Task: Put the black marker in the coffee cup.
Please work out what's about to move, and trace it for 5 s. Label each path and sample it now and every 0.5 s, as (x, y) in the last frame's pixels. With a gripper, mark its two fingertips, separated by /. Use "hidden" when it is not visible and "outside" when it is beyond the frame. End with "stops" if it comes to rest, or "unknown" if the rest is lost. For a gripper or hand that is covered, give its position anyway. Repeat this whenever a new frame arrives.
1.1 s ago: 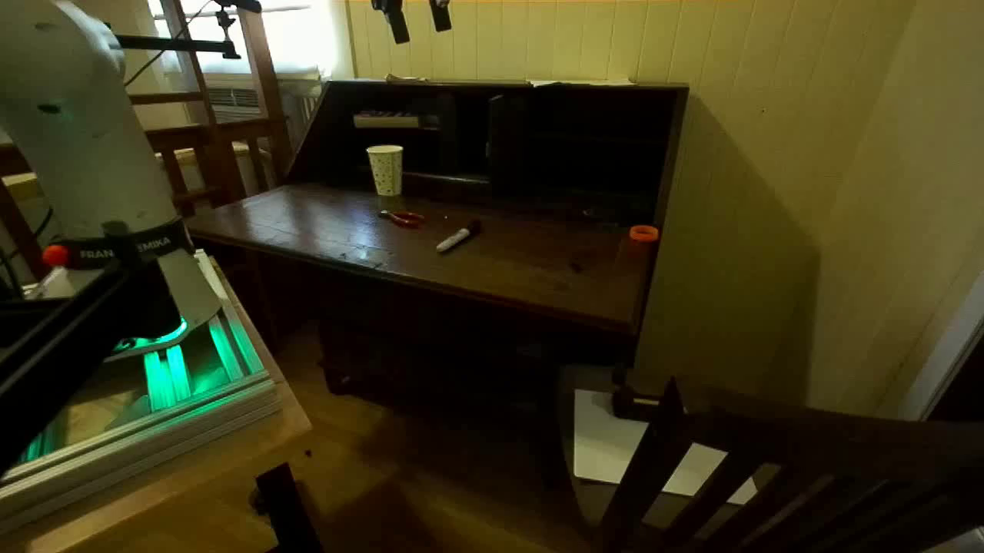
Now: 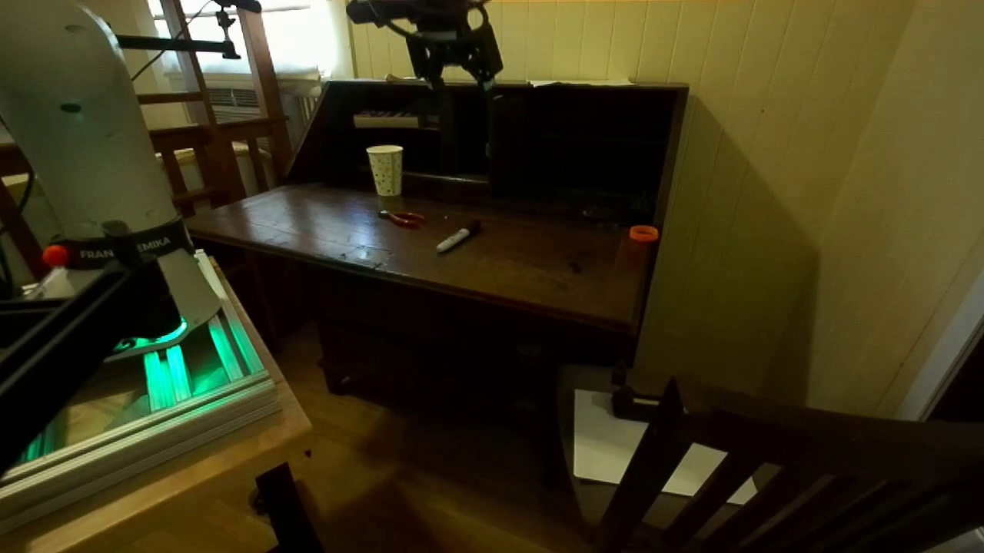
marker with black cap: (458, 237) (458, 237) (458, 237) (458, 237) (458, 237) (458, 237) (458, 237) (459, 238) (459, 214) (441, 151) (413, 84)
gripper: (489, 106)/(448, 105) (480, 168)/(442, 155) (487, 181)/(451, 169) (475, 192)/(443, 178) (475, 210)/(444, 198) (478, 220)/(450, 210) (483, 227)/(457, 219) (481, 233)/(468, 229) (480, 231)/(470, 228) (457, 136)/(447, 135) (417, 76)/(408, 77)

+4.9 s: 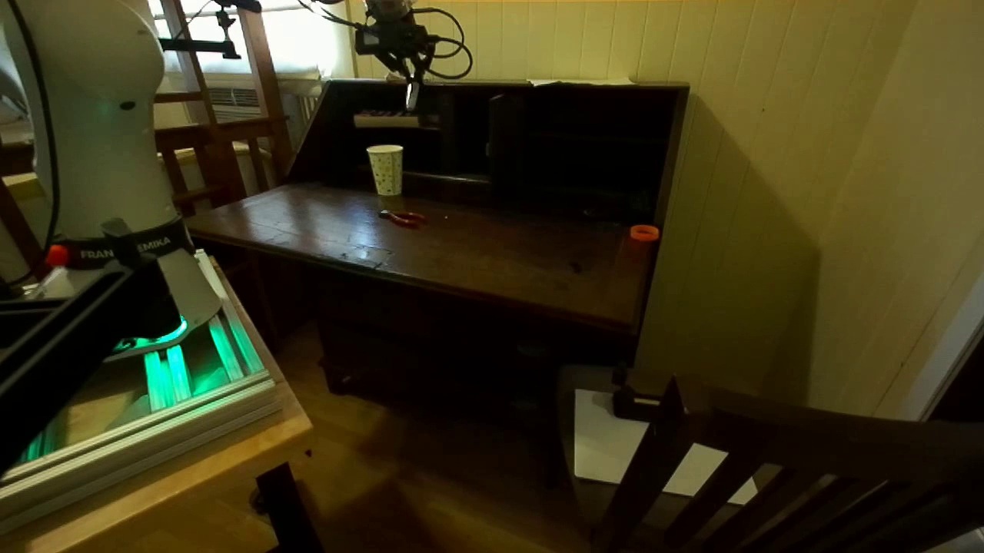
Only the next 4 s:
marker with black cap: (414, 89) (410, 74) (397, 106) (389, 121) (386, 138) (386, 153) (386, 164) (386, 172) hidden
gripper: (422, 83)/(412, 84) (414, 62)/(405, 63) (403, 93)/(394, 92) (398, 104)/(389, 102) (396, 116)/(387, 114) (393, 133)/(384, 131) (394, 144)/(384, 141) (397, 144)/(377, 138) (402, 127)/(367, 121)

